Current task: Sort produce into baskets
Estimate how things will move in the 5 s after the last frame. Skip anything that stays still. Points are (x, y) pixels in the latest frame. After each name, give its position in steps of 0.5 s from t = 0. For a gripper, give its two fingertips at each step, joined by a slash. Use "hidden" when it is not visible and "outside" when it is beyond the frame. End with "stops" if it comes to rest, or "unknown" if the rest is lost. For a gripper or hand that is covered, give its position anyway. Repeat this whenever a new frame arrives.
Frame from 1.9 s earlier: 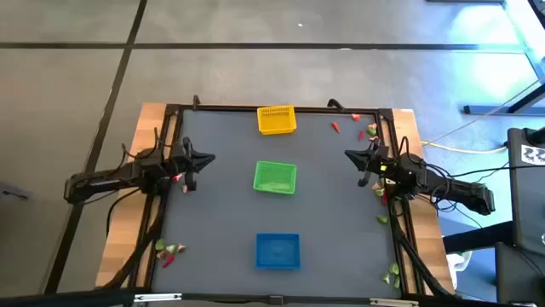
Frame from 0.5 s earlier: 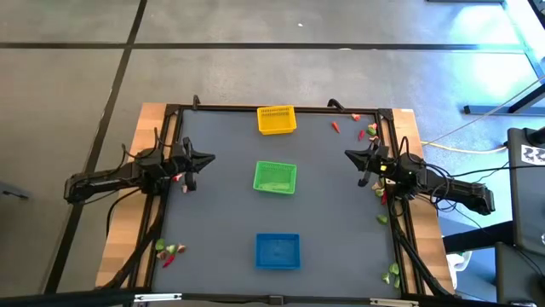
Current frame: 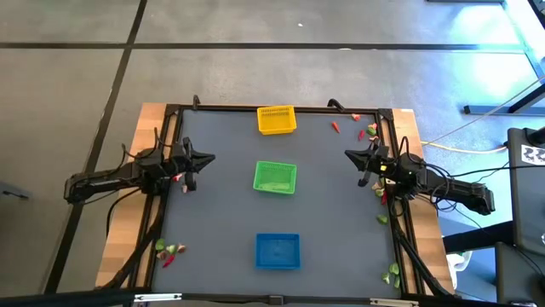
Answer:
robot's left gripper: (215, 157)/(215, 158) (215, 157)/(215, 158) (215, 157)/(215, 158) (211, 150)/(211, 150) (208, 140)/(208, 140) (214, 133)/(214, 133) stops
robot's right gripper: (345, 152)/(345, 152) (345, 152)/(345, 152) (347, 148)/(347, 148) (354, 138)/(354, 138) (353, 132)/(353, 132) (344, 116)/(344, 116) (337, 115)/(337, 115) (334, 124)/(339, 121) (335, 130)/(339, 128) (336, 129)/(337, 128) (333, 128)/(333, 128)

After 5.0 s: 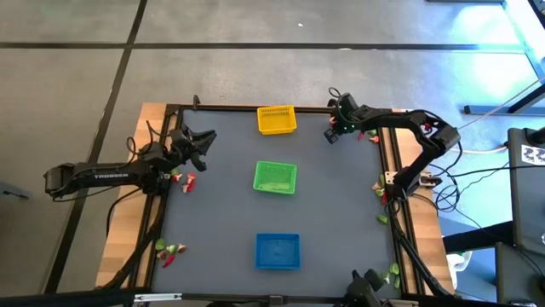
orange toy carrot: (334, 124) (312, 113) (297, 111) (286, 113) (284, 117) stops
robot's right gripper: (333, 128)/(333, 128) (311, 115)/(311, 114) (291, 107)/(292, 107) (285, 115)/(286, 114) (285, 120)/(286, 119) (286, 121)/(287, 120) (286, 122)/(289, 118) (297, 111)/(300, 107) (329, 119)/(332, 115) (348, 131)/(357, 125) (356, 131)/(365, 127)

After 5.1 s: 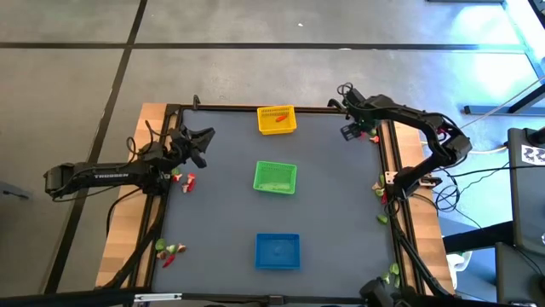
red chili pepper: (361, 135) (361, 135) (361, 135) hidden (364, 137) hidden hidden (290, 113) (284, 121) (278, 128) (278, 130)
robot's right gripper: (358, 133)/(367, 129) (356, 135)/(364, 132) (357, 135)/(363, 133) (359, 137)/(364, 135) (360, 137)/(361, 137) (344, 131)/(345, 131) (304, 116)/(304, 115) (285, 114)/(286, 113) (285, 121)/(286, 120) (285, 121)/(288, 117) (313, 110)/(318, 105)

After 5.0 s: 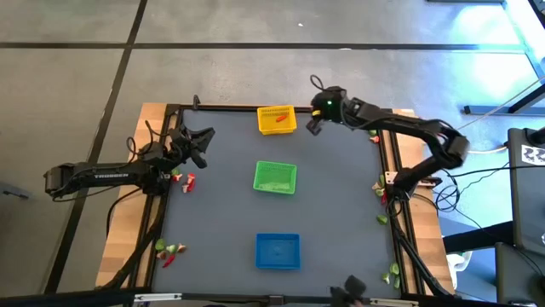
pink toy mushroom: hidden (356, 117) (356, 117) hidden hidden hidden hidden (282, 165) (281, 169) (280, 175) (280, 179)
robot's right gripper: (313, 110)/(318, 105) (344, 109)/(349, 105) (351, 117)/(360, 112) (352, 120)/(359, 116) (353, 120)/(355, 118) (338, 119)/(341, 118) (305, 140)/(306, 138) (286, 164)/(286, 161) (280, 174)/(280, 171) (281, 179)/(281, 175) (281, 181)/(281, 172)

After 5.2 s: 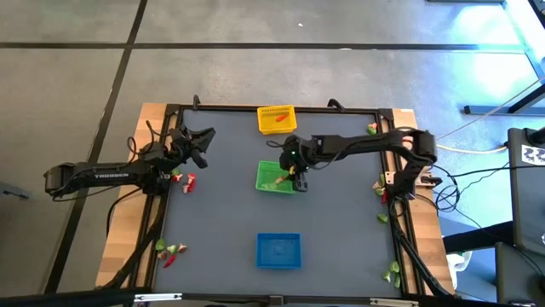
robot's right gripper: (285, 178)/(285, 169) (311, 157)/(312, 149) (338, 138)/(342, 130) (360, 136)/(365, 128) (366, 139)/(370, 131) (371, 141)/(373, 133) (373, 141)/(374, 133) (370, 142)/(371, 134) (373, 137)/(373, 136) (361, 136)/(361, 136) (333, 143)/(333, 143)

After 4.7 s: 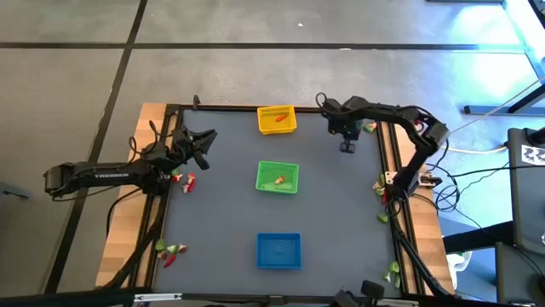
red-capped toy mushroom: hidden hidden hidden (280, 173) (278, 179) (277, 184) stops
robot's left gripper: (215, 131)/(216, 133) (215, 131)/(216, 133) (215, 132)/(217, 135) (221, 140)/(222, 143) (232, 152)/(233, 155) (232, 153)/(234, 156) (232, 153)/(234, 156) (230, 145)/(232, 148) stops
robot's right gripper: (351, 137)/(351, 137) (320, 148)/(320, 148) (293, 162)/(293, 162) (281, 173)/(281, 173) (282, 176)/(282, 175) (282, 179)/(282, 172) (311, 160)/(312, 151) (342, 126)/(344, 119) (359, 116)/(364, 110) (361, 125)/(366, 119) (364, 132)/(367, 126)

